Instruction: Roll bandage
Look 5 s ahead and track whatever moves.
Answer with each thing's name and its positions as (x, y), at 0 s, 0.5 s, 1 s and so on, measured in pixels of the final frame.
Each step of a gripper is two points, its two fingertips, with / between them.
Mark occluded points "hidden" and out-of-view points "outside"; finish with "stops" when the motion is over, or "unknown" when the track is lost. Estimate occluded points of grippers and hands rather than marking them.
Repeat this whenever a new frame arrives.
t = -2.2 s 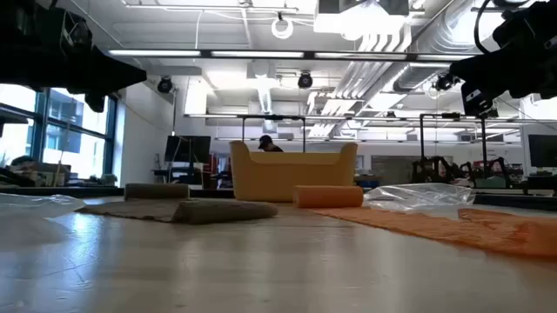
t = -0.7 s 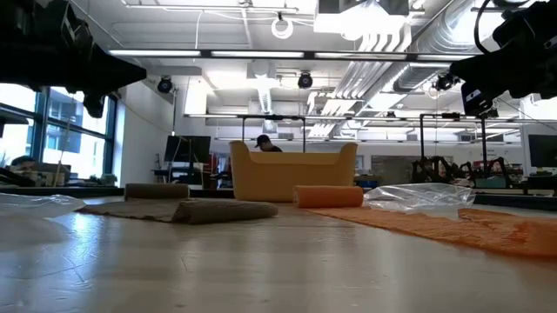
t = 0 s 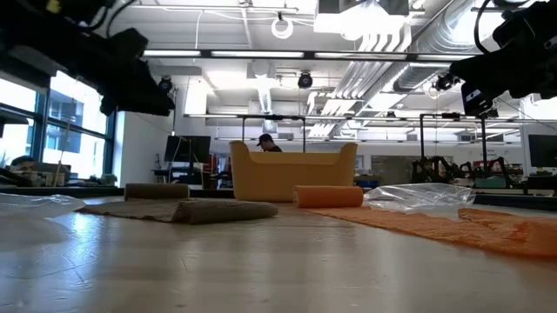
brown bandage: (177, 205) (177, 205) (177, 205) (177, 205) (177, 205) (177, 205) (177, 205) (177, 205) (199, 147) (222, 88) (238, 59)
robot's left gripper: (170, 115)/(175, 109) (121, 156)/(142, 142) (116, 186)/(138, 174) (124, 197)/(146, 186) (123, 199)/(146, 188) (121, 196)/(143, 185) (127, 191)/(145, 181) (133, 195)/(145, 190) (184, 133)/(184, 133) (218, 5)/(218, 5) outside

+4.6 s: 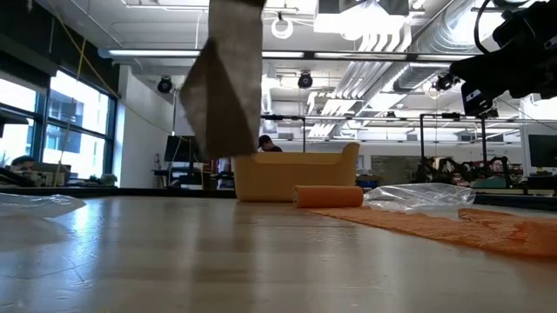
brown bandage: (226, 76) (221, 94) (248, 96) (259, 98) (269, 97) (297, 91) (397, 91) (419, 107) (323, 148) (252, 174) (221, 182)
robot's left gripper: outside outside outside outside outside outside outside outside outside outside (150, 36)/(150, 36)
robot's right gripper: (452, 68)/(452, 68) (452, 68)/(452, 68) (452, 68)/(452, 68) (452, 66)/(452, 66) (440, 46)/(440, 46) outside outside outside outside (357, 3)/(357, 3) (292, 178)/(292, 178)

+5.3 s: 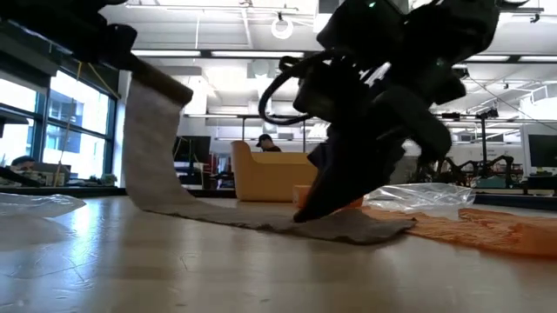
brown bandage: (205, 187) (218, 189) (219, 189) (219, 182) (224, 169) (227, 152) (225, 152) (226, 153) (226, 156) stops
robot's left gripper: (148, 68)/(148, 68) (153, 77)/(153, 77) (164, 75)/(164, 75) (171, 69)/(171, 69) (183, 22)/(183, 22) (170, 5)/(170, 5) (175, 10)/(175, 10) (179, 25)/(179, 25) (179, 23)/(179, 23) (180, 29)/(180, 29) (185, 36)/(183, 23)
robot's right gripper: (320, 242)/(319, 242) (306, 147)/(306, 147) (293, 81)/(292, 84) (258, 90)/(254, 98) (271, 60)/(266, 67) (261, 13)/(257, 23) outside/(248, 10) (244, 7)/(244, 20) (241, 26)/(242, 38) (240, 26)/(240, 34) (236, 46)/(236, 47)

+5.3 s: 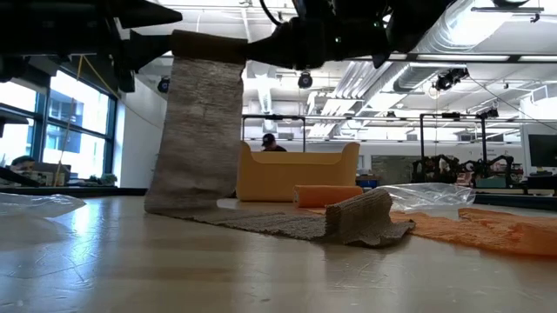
brown bandage: (225, 161) (227, 166) (231, 173) (235, 185) (231, 184) (227, 183) (218, 182) (211, 173) (240, 134) (237, 61) (210, 78)
robot's left gripper: (185, 39)/(184, 18) (192, 54)/(192, 43) (191, 58)/(191, 57) (179, 63)/(179, 63) (175, 69)/(176, 69) (173, 57)/(173, 57) (163, 59)/(164, 59) (159, 61)/(159, 61) (172, 52)/(172, 52) (178, 103)/(178, 103) outside
robot's right gripper: (238, 52)/(238, 52) (238, 56)/(238, 55) (244, 73)/(242, 69) (291, 91)/(276, 95) (409, 102)/(361, 114) (457, 155)/(395, 159) (389, 241)/(351, 232) (351, 267)/(331, 258) outside outside outside

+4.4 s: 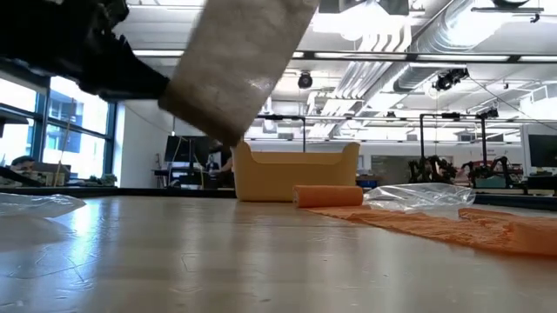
brown bandage: (242, 59) (218, 70) (180, 110) (142, 121) (178, 136) (201, 158) (186, 170) (185, 146) (205, 98) (225, 86) (189, 37)
robot's left gripper: (180, 93)/(180, 93) (124, 32)/(123, 31) outside outside outside outside (178, 42)/(178, 42) (170, 70)/(170, 70) (158, 99)/(158, 99) (133, 120)/(133, 120) outside
robot's right gripper: outside outside (245, 41)/(245, 41) (262, 154)/(260, 162) (533, 95)/(470, 116) (541, 39)/(475, 67) (343, 174)/(308, 174) (271, 268)/(268, 266) outside outside (249, 86)/(249, 86)

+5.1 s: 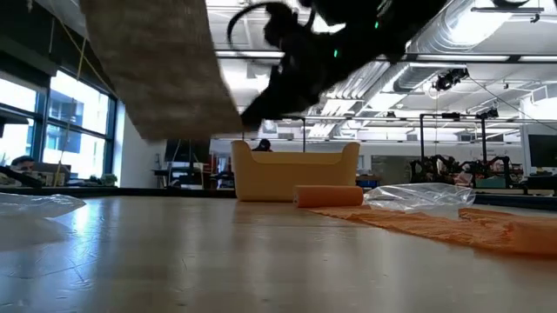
brown bandage: (161, 61) (135, 113) (205, 94) (196, 161) (180, 176) (184, 174) (188, 91) (170, 34) (176, 71) (105, 110) (174, 104)
robot's left gripper: outside outside outside (195, 61)/(195, 61) (171, 118)/(171, 118) (173, 124)/(173, 124) (136, 102)/(136, 102) (113, 14)/(113, 14) outside outside outside
robot's right gripper: (240, 121)/(240, 121) (306, 137)/(300, 147) outside/(463, 27) (394, 69)/(348, 90) (231, 174)/(215, 174) (194, 232)/(193, 231) outside outside (219, 136)/(219, 136) (294, 161)/(289, 160) outside

